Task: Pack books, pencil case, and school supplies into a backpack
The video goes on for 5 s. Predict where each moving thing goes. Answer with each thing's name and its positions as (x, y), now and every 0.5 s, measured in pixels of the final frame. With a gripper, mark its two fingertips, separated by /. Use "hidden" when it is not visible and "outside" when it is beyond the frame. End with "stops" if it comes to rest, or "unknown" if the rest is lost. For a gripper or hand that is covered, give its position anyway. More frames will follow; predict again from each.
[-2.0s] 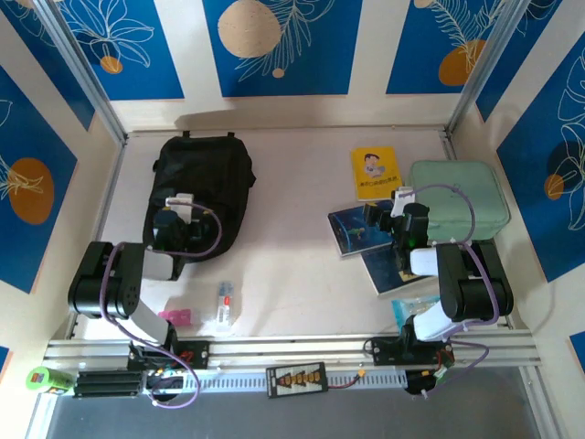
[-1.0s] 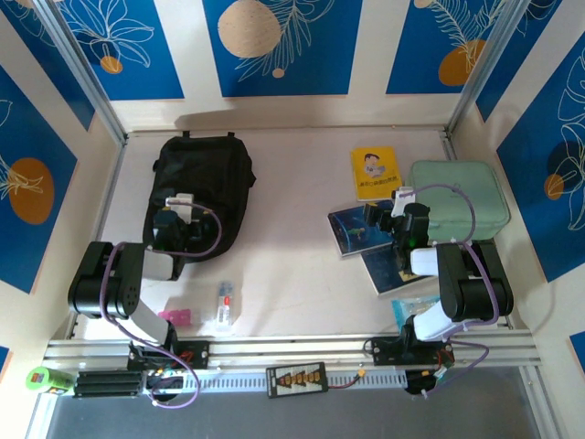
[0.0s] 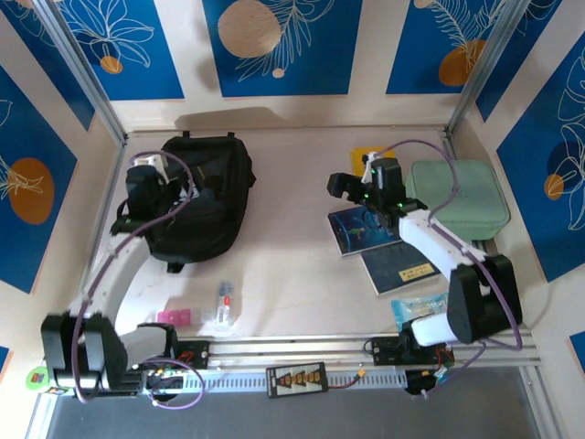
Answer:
black backpack: (200, 198) (200, 198) (235, 200) (267, 207) stops
left gripper: (216, 182)/(200, 168) (223, 174)/(212, 159) (263, 179)/(259, 172) (285, 184)/(281, 177) (289, 202)/(285, 195) (292, 220)/(288, 212) (295, 235)/(291, 226) (296, 233)/(292, 225) (296, 234)/(292, 226) stops
right gripper: (329, 182)/(330, 191) (302, 192)/(303, 200) (306, 200)/(308, 209) (316, 222)/(319, 232) (312, 226)/(317, 237) (308, 231)/(316, 243) (305, 231)/(314, 243) (305, 222)/(311, 233) (306, 226)/(310, 233) stops

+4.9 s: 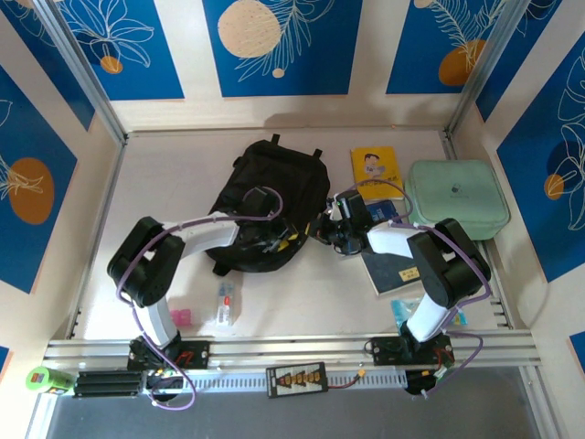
black backpack: (267, 209) (267, 209) (267, 209) (266, 208) (264, 205) (265, 198) (269, 194) (268, 191) (266, 188) stops
left gripper: (298, 236)/(294, 229) (299, 238)/(296, 232) (300, 238)/(297, 234) (296, 239)/(295, 236) (289, 239)/(288, 236) (275, 239)/(274, 237) (260, 243)/(259, 241) (254, 240)/(253, 237) (249, 234)/(249, 230) (252, 231)/(252, 227) (257, 231)/(257, 227)
right gripper: (306, 230)/(309, 234) (305, 230)/(308, 234) (305, 230)/(307, 235) (303, 230)/(306, 235) (303, 227)/(305, 231) (302, 222)/(304, 225) (302, 219)/(304, 223) (305, 208)/(307, 212) (307, 194)/(311, 200) (305, 199)/(322, 215) (294, 213)/(305, 225)

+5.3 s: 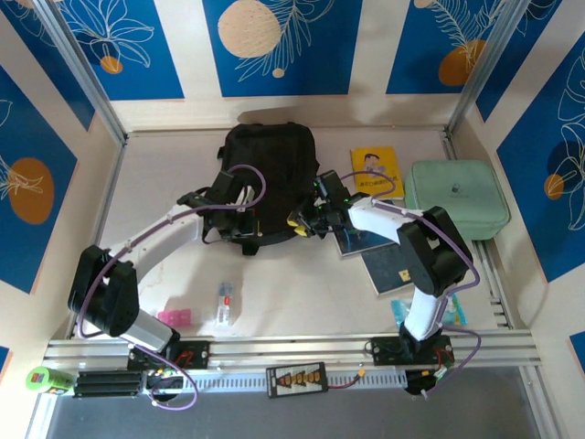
black backpack: (270, 184) (271, 181) (272, 178) (274, 175) (275, 173) (272, 175) stops
left gripper: (260, 231)/(260, 228) (262, 235)/(262, 231) (264, 238)/(265, 234) (265, 240)/(266, 236) (260, 238)/(261, 234) (257, 240)/(258, 236) (261, 240)/(263, 236) (270, 239)/(271, 235) (267, 243)/(269, 240) (265, 248)/(267, 244) (263, 251)/(265, 247)
right gripper: (287, 221)/(295, 231) (295, 215)/(300, 223) (303, 209)/(304, 214) (310, 204)/(308, 207) (309, 203)/(307, 207) (311, 202)/(309, 205) (318, 199)/(321, 206) (319, 201)/(330, 213) (308, 210)/(318, 220) (300, 217)/(308, 226) (301, 216)/(308, 224)

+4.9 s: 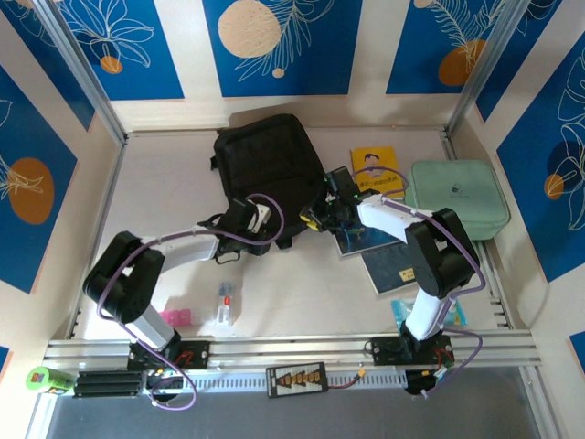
left gripper: (265, 251)/(267, 247) (256, 251)/(258, 247) (253, 250)/(255, 246) (259, 237)/(261, 234) (265, 229)/(267, 225) (270, 235)/(273, 232) (265, 240)/(267, 236) (257, 239)/(258, 235) (250, 233)/(252, 229) (243, 224)/(245, 220) (227, 215)/(228, 207)
right gripper: (301, 216)/(308, 225) (301, 215)/(306, 222) (302, 211)/(303, 215) (305, 203)/(317, 216) (303, 199)/(324, 220) (297, 210)/(310, 227) (299, 216)/(305, 224) (302, 216)/(305, 222) (305, 216)/(308, 220) (305, 216)/(308, 219) (293, 212)/(296, 216)

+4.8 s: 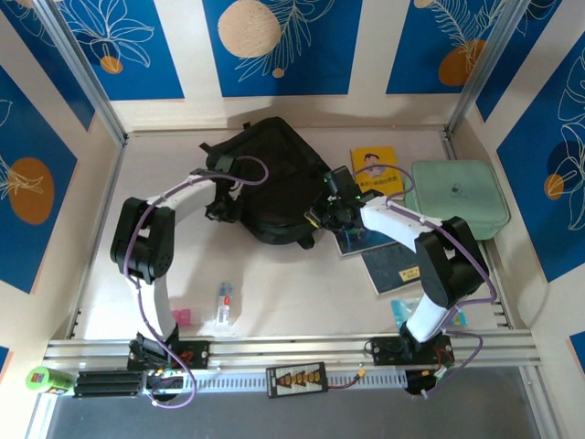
black backpack: (271, 181) (252, 173) (239, 169) stops
blue Little Prince book: (367, 228) (367, 228) (367, 228) (367, 228) (361, 228) (335, 245) (320, 255) stops
left gripper: (238, 219)/(240, 215) (210, 209)/(209, 196) (210, 210)/(207, 197) (225, 206)/(222, 193) (234, 200)/(231, 188) (239, 198)/(236, 187) (270, 217)/(269, 205) (301, 238)/(304, 224) (306, 245)/(312, 233) (302, 246)/(311, 239) (298, 247)/(309, 245)
right gripper: (304, 215)/(307, 219) (277, 207)/(279, 211) (260, 198)/(283, 213) (306, 202)/(325, 214) (318, 209)/(336, 219) (294, 236)/(316, 244) (306, 246)/(325, 256) (329, 249)/(344, 262) (333, 253)/(349, 266) stops

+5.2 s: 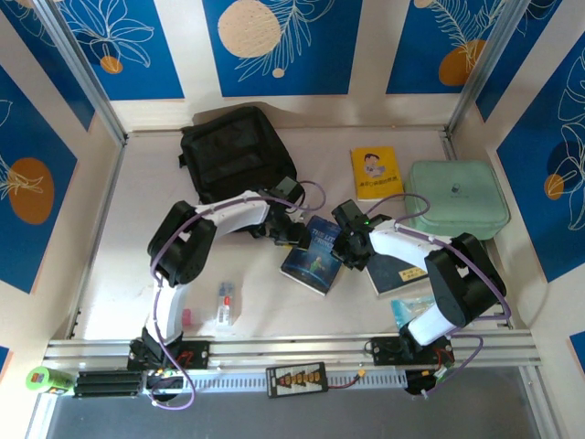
black backpack: (239, 169) (239, 169) (239, 169) (239, 169) (239, 169) (239, 169) (239, 169) (239, 169) (241, 172) (247, 186) (249, 189)
blue Little Prince book: (316, 255) (314, 249) (312, 243) (307, 231) (288, 197) (270, 163) (271, 160) (301, 182) (329, 187) (346, 191) (352, 196)
left gripper: (296, 248)/(308, 247) (298, 245)/(306, 242) (300, 242)/(304, 238) (298, 234)/(299, 229) (280, 206)/(282, 201) (261, 178)/(266, 173) (255, 176)/(260, 168) (249, 196)/(256, 181) (266, 219)/(271, 206) (288, 245)/(294, 236) (290, 229)/(301, 221)
right gripper: (332, 253)/(347, 266) (331, 250)/(347, 263) (331, 246)/(346, 260) (327, 237)/(340, 252) (306, 208)/(314, 225) (286, 179)/(288, 197) (287, 178)/(289, 189) (305, 191)/(308, 198) (329, 198)/(331, 205) (344, 201)/(347, 208) (350, 206)/(353, 212)

